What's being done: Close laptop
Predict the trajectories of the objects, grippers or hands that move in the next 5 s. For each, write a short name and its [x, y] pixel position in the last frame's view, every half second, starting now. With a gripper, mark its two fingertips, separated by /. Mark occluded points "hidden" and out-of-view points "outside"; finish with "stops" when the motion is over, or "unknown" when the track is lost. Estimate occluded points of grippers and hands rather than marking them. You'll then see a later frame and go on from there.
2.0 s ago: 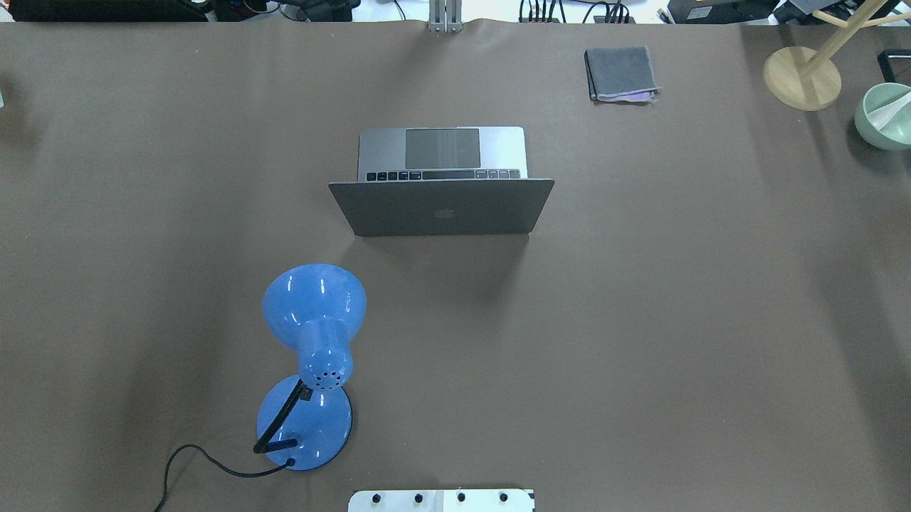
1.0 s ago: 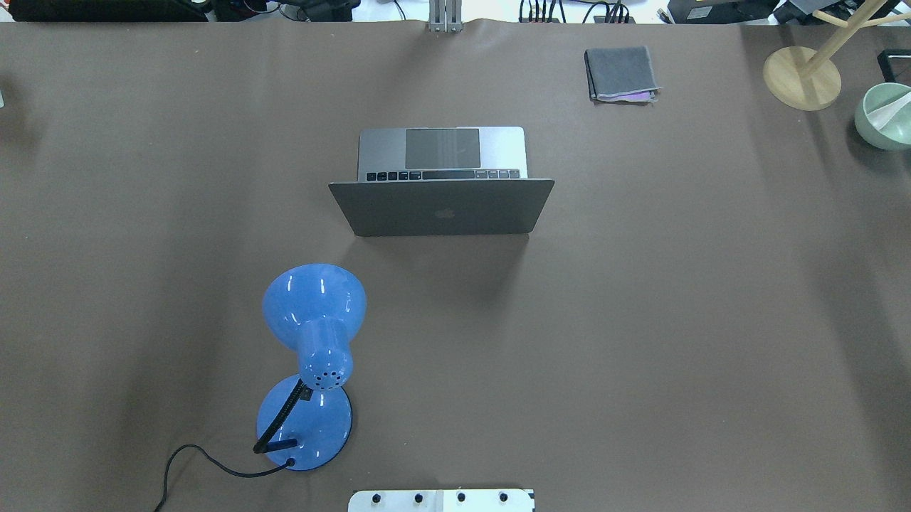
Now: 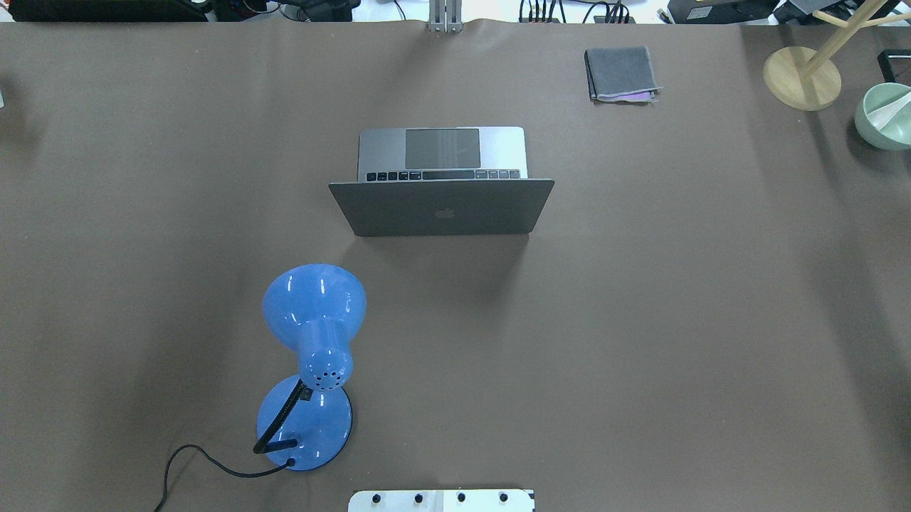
robot's left gripper: outside outside outside outside/[44, 76] [134, 102]/[174, 117] [239, 170]/[254, 173] [303, 214]/[304, 214] [338, 212]/[338, 212] [374, 201]/[375, 201] stops
robot's right gripper: outside outside outside [867, 153]/outside [779, 165]/[826, 157] [712, 179]/[743, 178] [665, 206]/[665, 206] [634, 228]/[634, 228] [611, 232]/[611, 232] [580, 225]/[580, 225] [547, 211]/[547, 211]

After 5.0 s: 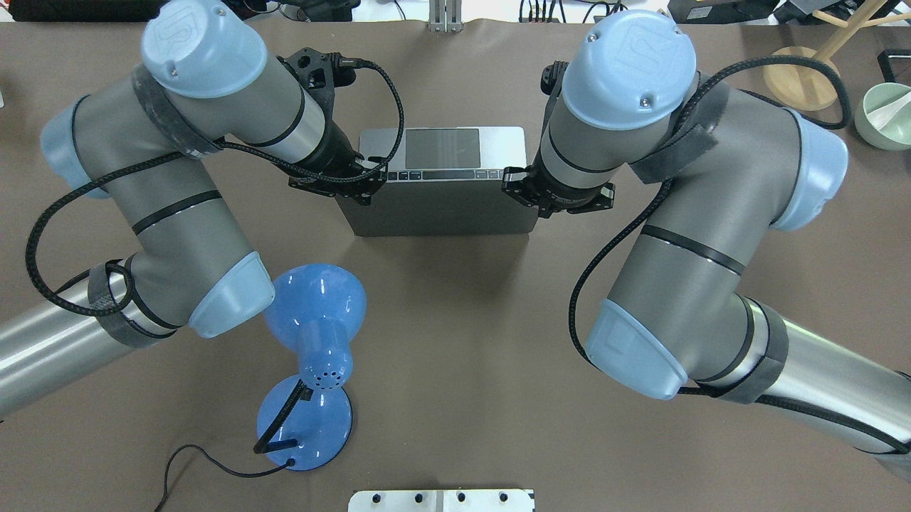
robot's left gripper: [367, 198]/[368, 198] [367, 198]/[368, 198] [369, 194]/[370, 194] [375, 183]/[375, 183] [379, 157]/[379, 157] [375, 135]/[375, 135] [373, 126]/[373, 126] [375, 118]/[375, 118] [370, 122]/[371, 122] [373, 137]/[373, 137] [375, 141]/[375, 141]
robot's right gripper: [546, 211]/[546, 211] [525, 202]/[525, 202] [515, 181]/[515, 181] [517, 153]/[517, 153] [517, 142]/[517, 142] [513, 138]/[513, 138] [511, 136]/[511, 136] [513, 129]/[513, 129] [507, 128]/[507, 128] [505, 142]/[505, 142] [501, 148]/[501, 148]

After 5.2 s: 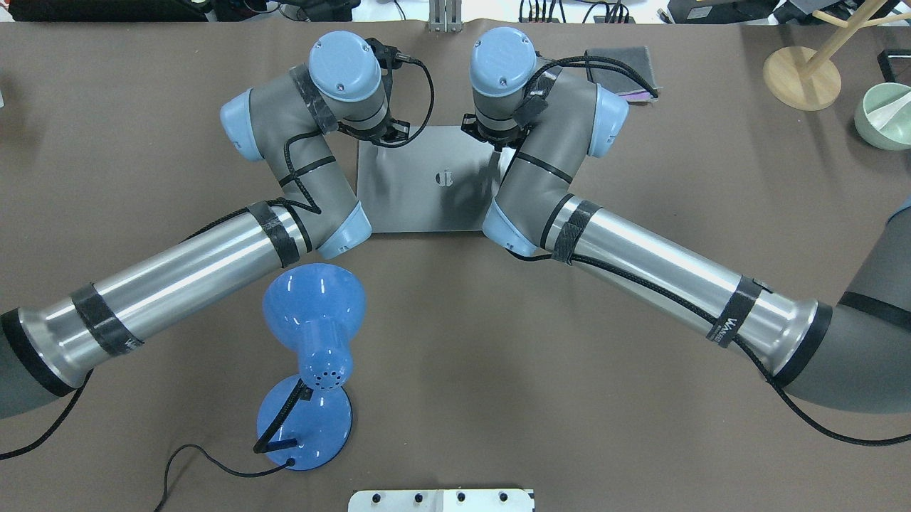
robot's left gripper: [377, 139]/[377, 139] [387, 120]/[388, 120] [320, 111]/[369, 118] [175, 86]/[232, 104] outside/[28, 119] outside outside stops
robot's right gripper: [501, 145]/[501, 145] [516, 118]/[517, 118] [587, 113]/[615, 118] [712, 135]/[777, 135] [893, 185]/outside outside outside outside outside outside outside

